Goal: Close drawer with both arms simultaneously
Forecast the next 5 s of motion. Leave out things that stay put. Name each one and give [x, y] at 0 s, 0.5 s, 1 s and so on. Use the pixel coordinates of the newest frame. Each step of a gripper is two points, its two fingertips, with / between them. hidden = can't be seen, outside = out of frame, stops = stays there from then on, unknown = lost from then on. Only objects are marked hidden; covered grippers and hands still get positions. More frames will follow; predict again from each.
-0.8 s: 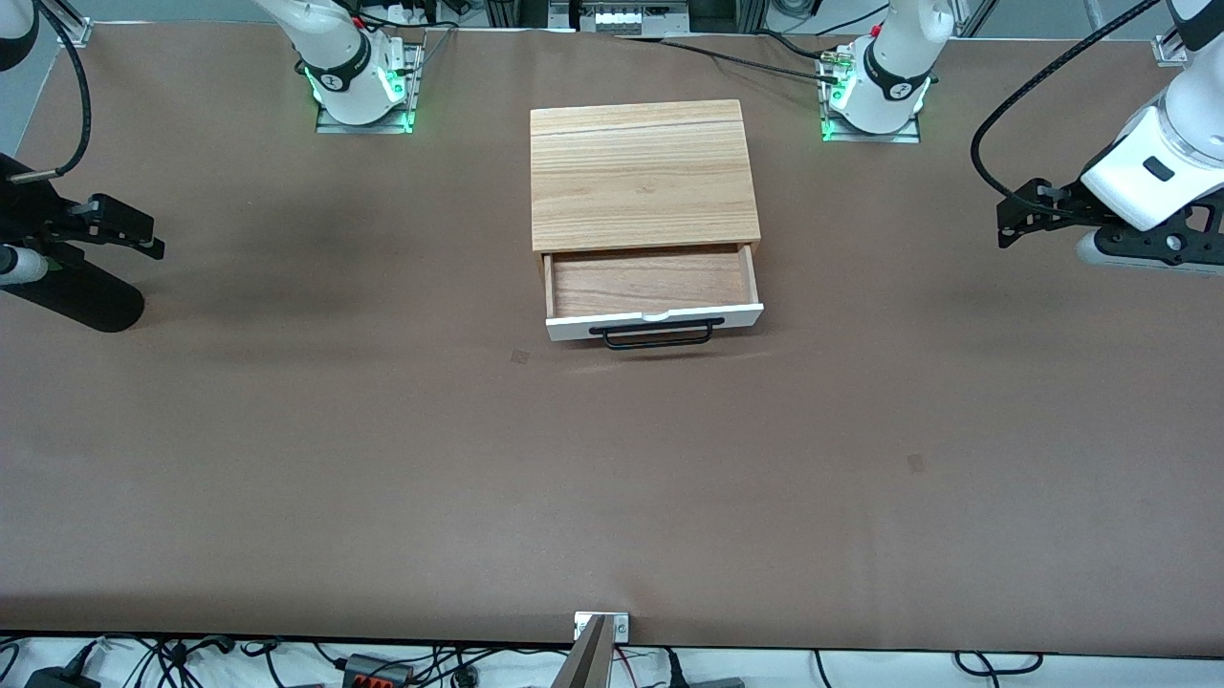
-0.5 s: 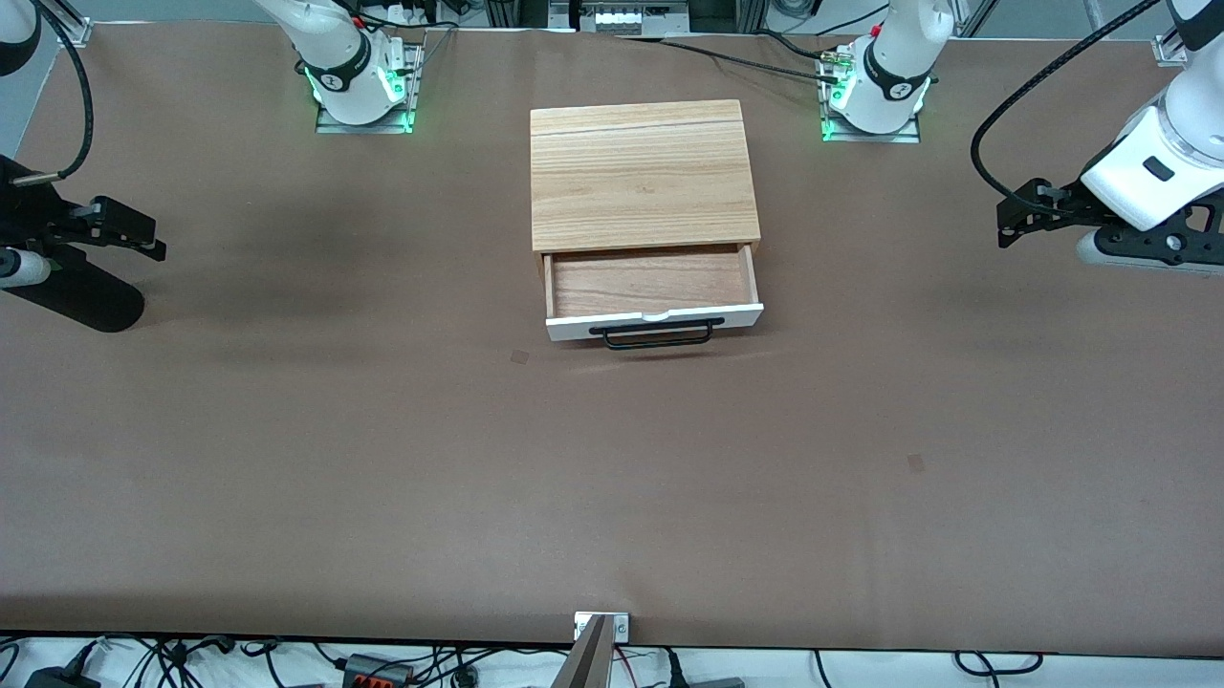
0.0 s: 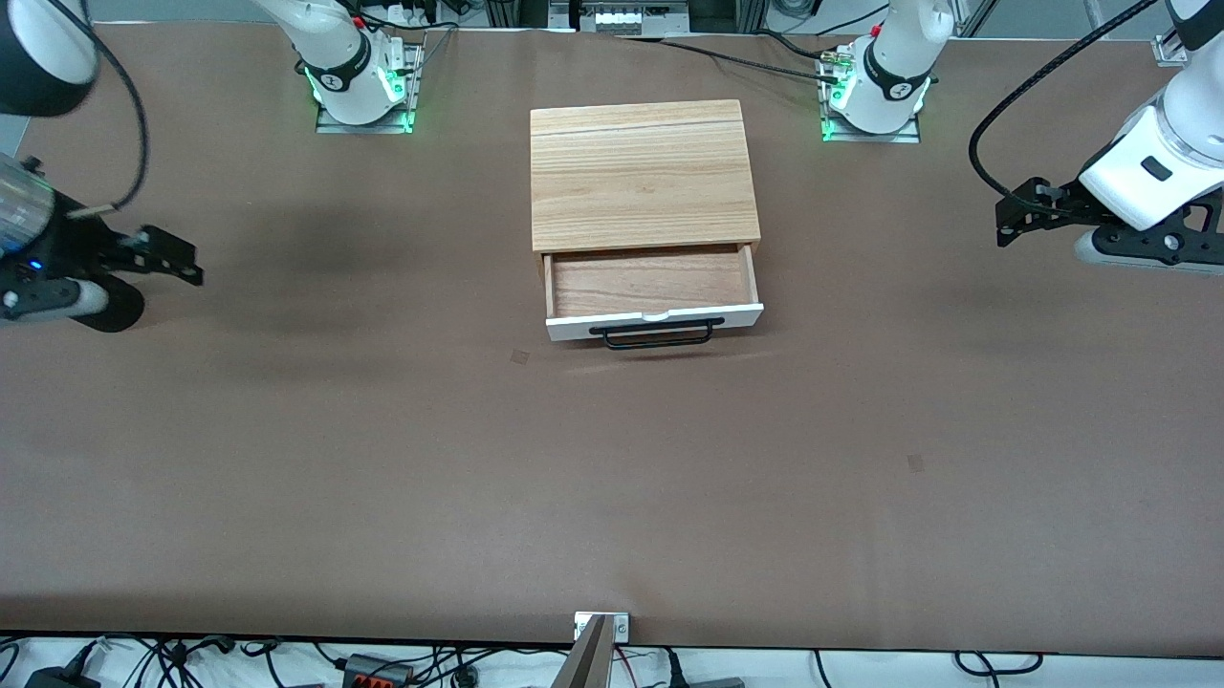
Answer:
white-fronted wooden drawer with black handle: [648, 266] [648, 266] [648, 266] [648, 266] [648, 266] [648, 266] [648, 266] [646, 254] [646, 241] [645, 212] [645, 206]
robot's left gripper: [1001, 240]/[1081, 247] [991, 242]/[1068, 249] [922, 241]/[982, 253] [862, 297]/[904, 313] [774, 340]/[811, 357] [728, 326]/[759, 342] [716, 320]/[747, 336] [709, 314]/[739, 330] [707, 309]/[737, 324] [693, 279]/[723, 296] [691, 260]/[721, 277]
robot's right gripper: [125, 290]/[195, 279] [226, 374]/[293, 356] [325, 397]/[374, 383] [436, 444]/[477, 445] [493, 423]/[535, 425] [493, 368]/[532, 369] [521, 354]/[557, 356] [523, 318]/[557, 323] [528, 300]/[562, 305] [542, 271]/[578, 274] [539, 266]/[575, 270]

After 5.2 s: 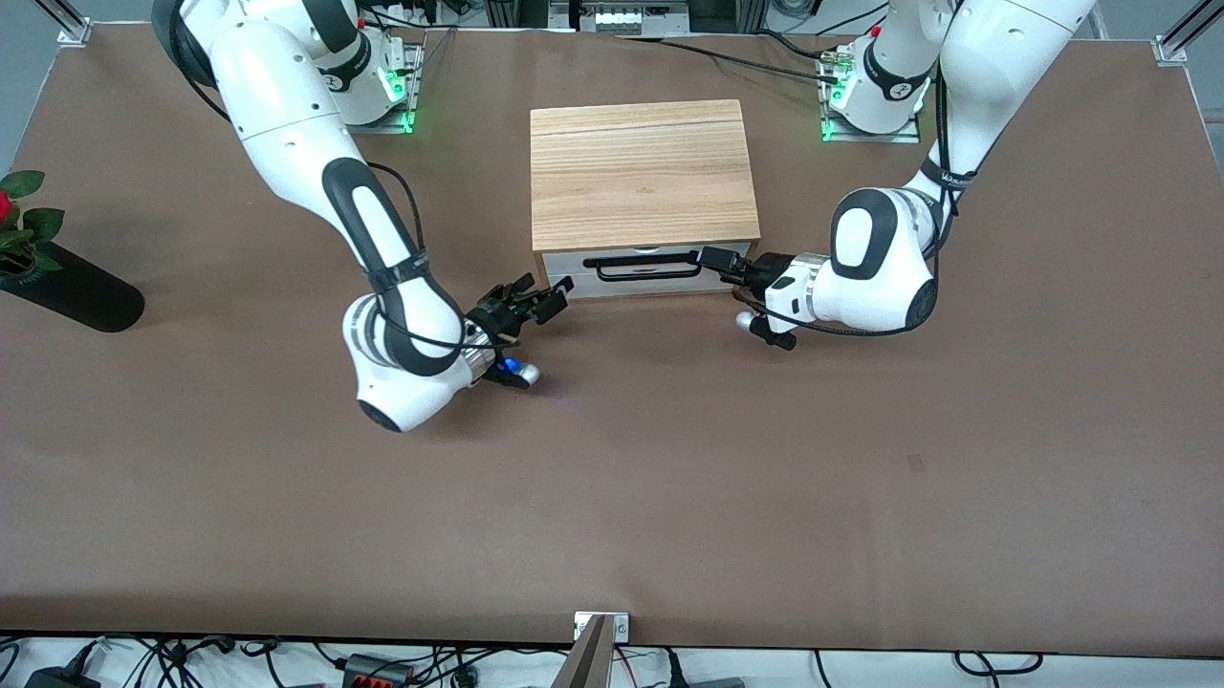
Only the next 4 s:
robot's left gripper: [691, 258]/[721, 276] [727, 277]/[758, 298] [854, 306]/[910, 326] [984, 300]/[1064, 309] [1042, 265]/[1123, 265] [1021, 244]/[1098, 245] [1025, 263]/[1103, 263] stops
robot's right gripper: [534, 277]/[570, 279] [475, 341]/[511, 343] [334, 411]/[372, 423] [223, 436]/[260, 456] [154, 432]/[198, 453] [8, 374]/[77, 379] outside/[63, 296] [58, 270]/[132, 260] [94, 267]/[166, 253]

